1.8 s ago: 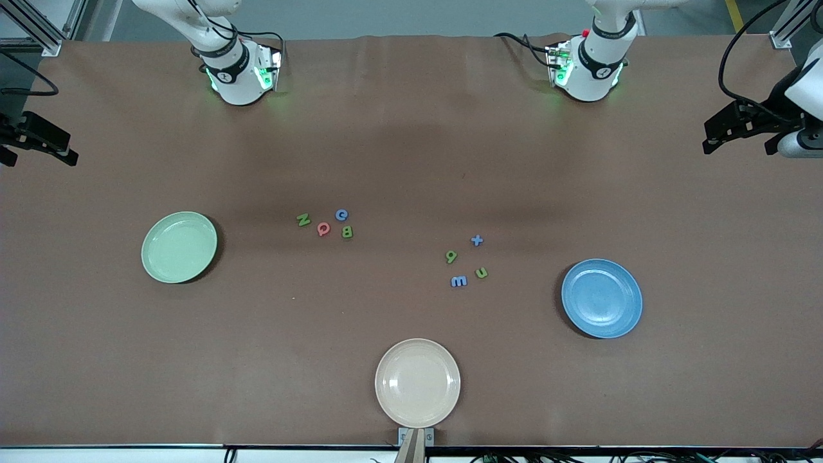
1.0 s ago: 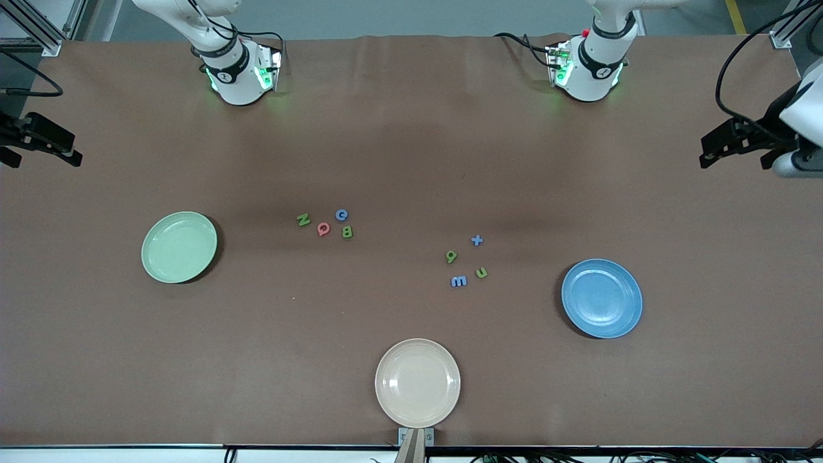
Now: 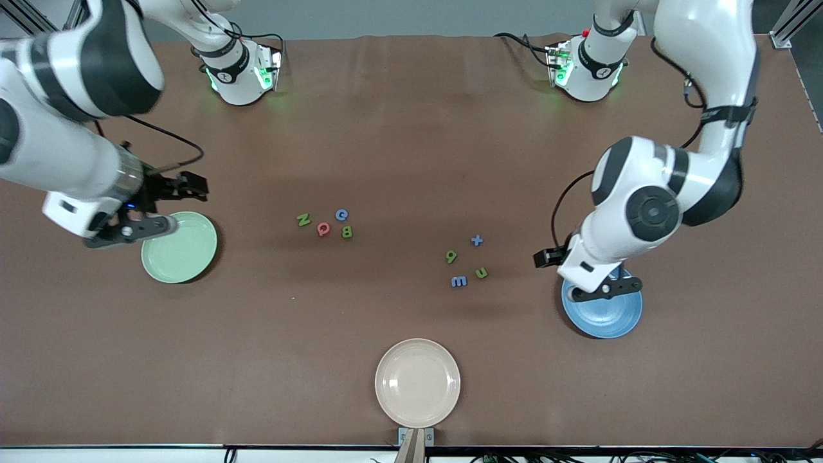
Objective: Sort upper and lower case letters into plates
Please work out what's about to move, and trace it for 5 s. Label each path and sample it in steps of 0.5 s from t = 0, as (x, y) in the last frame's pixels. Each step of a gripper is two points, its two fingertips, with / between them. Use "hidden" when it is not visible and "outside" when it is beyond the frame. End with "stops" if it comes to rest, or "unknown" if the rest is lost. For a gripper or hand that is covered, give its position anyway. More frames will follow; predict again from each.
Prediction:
green letter u: (481, 273) (481, 273) hidden hidden hidden hidden hidden hidden hidden hidden (601, 288)
robot's left gripper: (543, 264)/(582, 256) (505, 273)/(536, 261) (476, 280)/(501, 269) (471, 278)/(492, 268) (473, 277)/(488, 271) (480, 284)/(489, 280) (572, 300)/(581, 295) (602, 294)/(611, 290) (594, 293)/(616, 282) (551, 288)/(582, 269) (489, 265)/(514, 242)
robot's right gripper: (159, 208)/(204, 197) (225, 217)/(262, 208) (267, 216)/(301, 207) (284, 223)/(315, 214) (289, 223)/(312, 216) (292, 222)/(312, 216) (297, 223)/(309, 219) (286, 227)/(297, 224) (198, 234)/(210, 230) (167, 234)/(179, 231) (179, 231)/(190, 228)

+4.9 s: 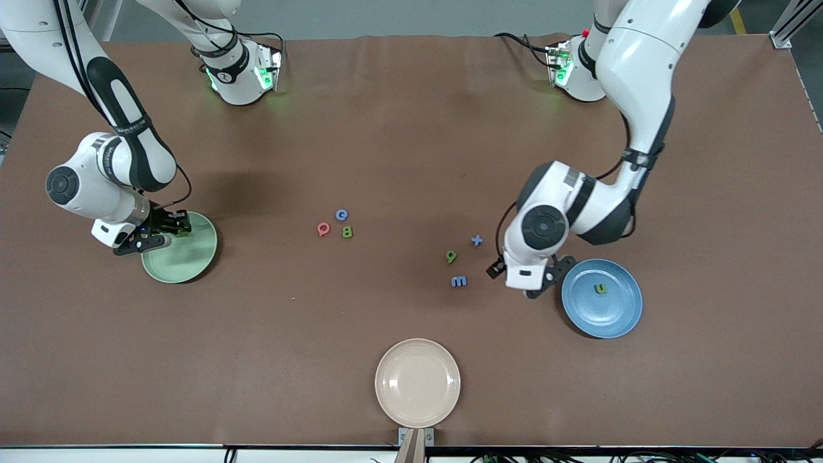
red letter Q: (323, 229) (323, 229) (323, 229) hidden hidden hidden (323, 229) (321, 229) (317, 228) (305, 229) (233, 240)
robot's left gripper: (499, 269)/(526, 247) (471, 254)/(493, 232) (470, 245)/(488, 227) (470, 244)/(486, 228) (470, 245)/(485, 230) (474, 244)/(482, 235) (495, 262)/(501, 255) (574, 290)/(582, 284) (590, 294)/(601, 286) (568, 306)/(595, 285) (506, 309)/(531, 285)
robot's right gripper: (177, 232)/(188, 229) (178, 231)/(192, 228) (168, 233)/(200, 226) (224, 227)/(257, 230) (280, 225)/(311, 233) (301, 228)/(330, 237) (314, 225)/(335, 231) (318, 226)/(333, 230) (320, 226)/(332, 230) (291, 229)/(303, 233) (220, 242)/(233, 242)

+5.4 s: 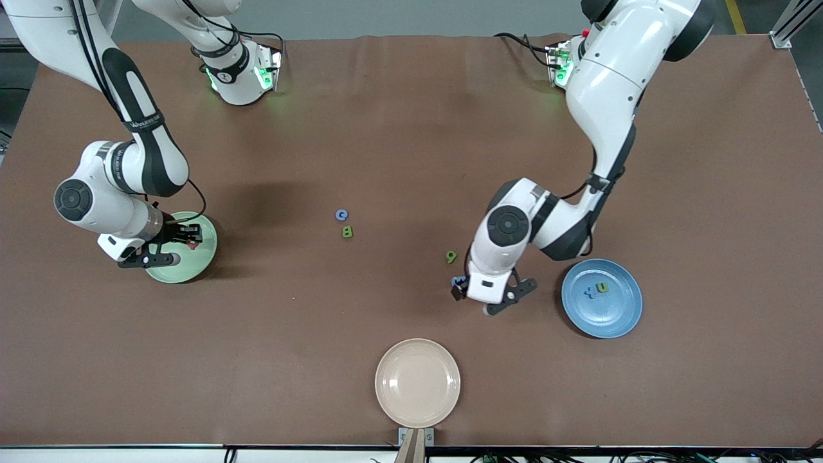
robot's left gripper: (463, 296)/(491, 278) (439, 284)/(468, 279) (444, 285)/(471, 282) (448, 284)/(468, 282) (454, 287)/(468, 285) (503, 309)/(517, 305) (588, 307)/(604, 303) (618, 301)/(633, 297) (609, 304)/(637, 296) (572, 304)/(605, 292) (492, 285)/(521, 266)
robot's right gripper: (187, 241)/(199, 240) (185, 241)/(198, 240) (191, 243)/(203, 241) (179, 240)/(205, 236) (216, 238)/(252, 230) (280, 232)/(314, 220) (318, 236)/(347, 225) (334, 232)/(358, 223) (336, 233)/(359, 225) (340, 234)/(356, 228) (343, 233)/(352, 230)

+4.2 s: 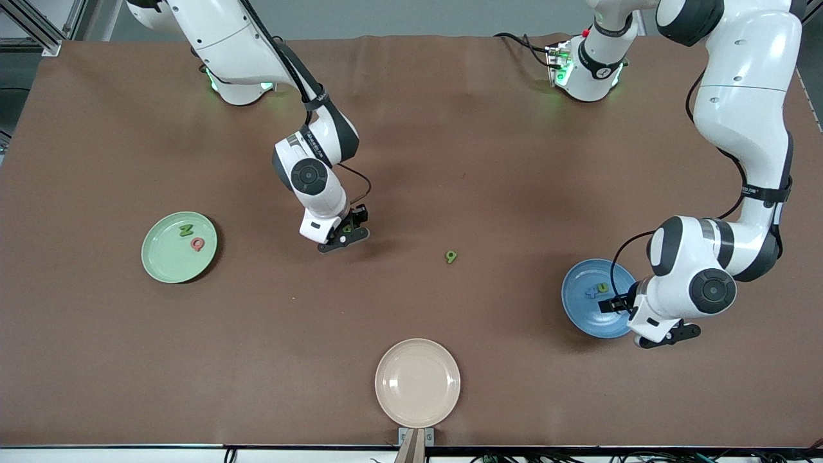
green letter B: (347, 232) hidden hidden hidden hidden (150, 237) (157, 240) (164, 244) (170, 247) stops
green letter p: (451, 256) hidden hidden hidden hidden hidden hidden hidden hidden hidden (606, 305)
robot's left gripper: (606, 305)/(640, 296) (541, 299)/(573, 284) (479, 284)/(505, 262) (449, 276)/(469, 252) (441, 269)/(460, 247) (444, 266)/(457, 252) (447, 267)/(456, 258) (511, 308)/(522, 300) (578, 313)/(590, 306) (611, 313)/(623, 306) (601, 316)/(626, 303)
robot's right gripper: (337, 234)/(358, 226) (341, 234)/(355, 229) (343, 234)/(352, 230) (299, 235)/(309, 232) (194, 236)/(204, 231) (147, 240)/(156, 236) (162, 247)/(171, 243) (157, 252)/(176, 244) (168, 222)/(203, 215) (262, 202)/(297, 208) (310, 210)/(340, 221)

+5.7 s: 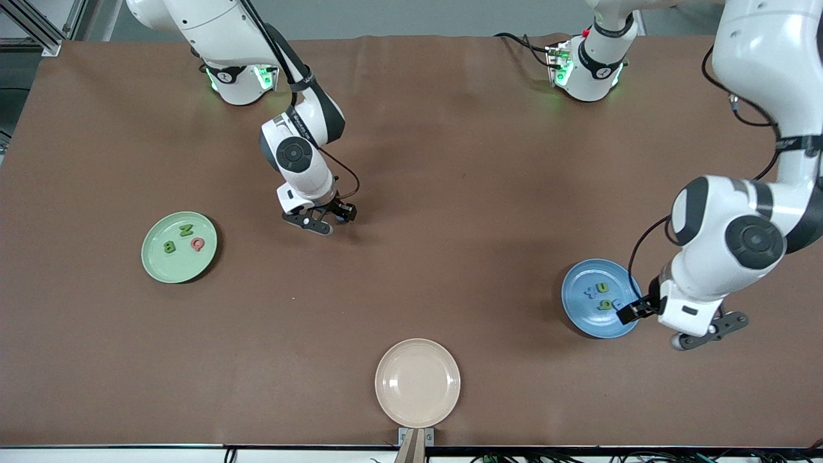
blue letter G: (341, 215) (341, 215) (341, 215) (335, 212) (267, 219) (188, 237) (171, 251) (175, 259) stops
robot's left gripper: (625, 320)/(661, 304) (667, 274)/(712, 257) (670, 205)/(720, 192) (694, 160)/(749, 154) (688, 150)/(743, 145) (685, 150)/(739, 147) (689, 147)/(743, 143) stops
robot's right gripper: (324, 211)/(348, 219) (330, 211)/(348, 217) (334, 212)/(346, 215) (334, 211)/(345, 214) (260, 214)/(273, 215) (177, 238)/(190, 236) (162, 255)/(174, 252) (170, 263)/(182, 260) (171, 264)/(185, 260) (142, 230)/(176, 225) (93, 169)/(138, 170)

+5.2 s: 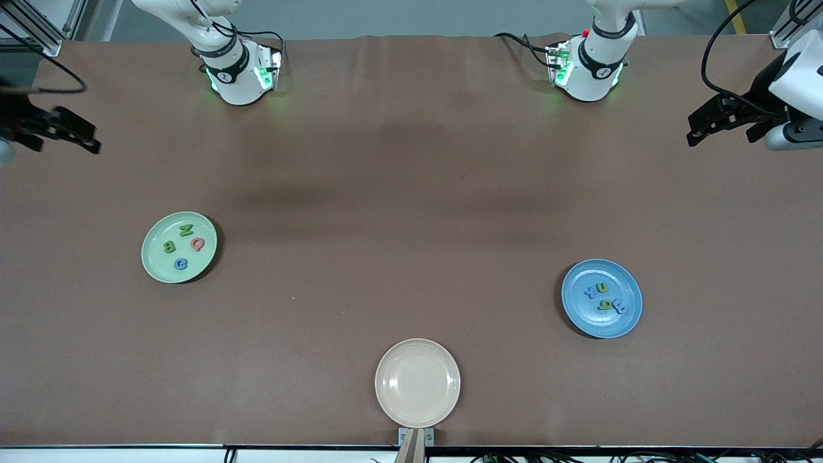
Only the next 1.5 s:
robot's right gripper: (50, 149)/(102, 151) outside/(57, 158) outside/(54, 168) unknown

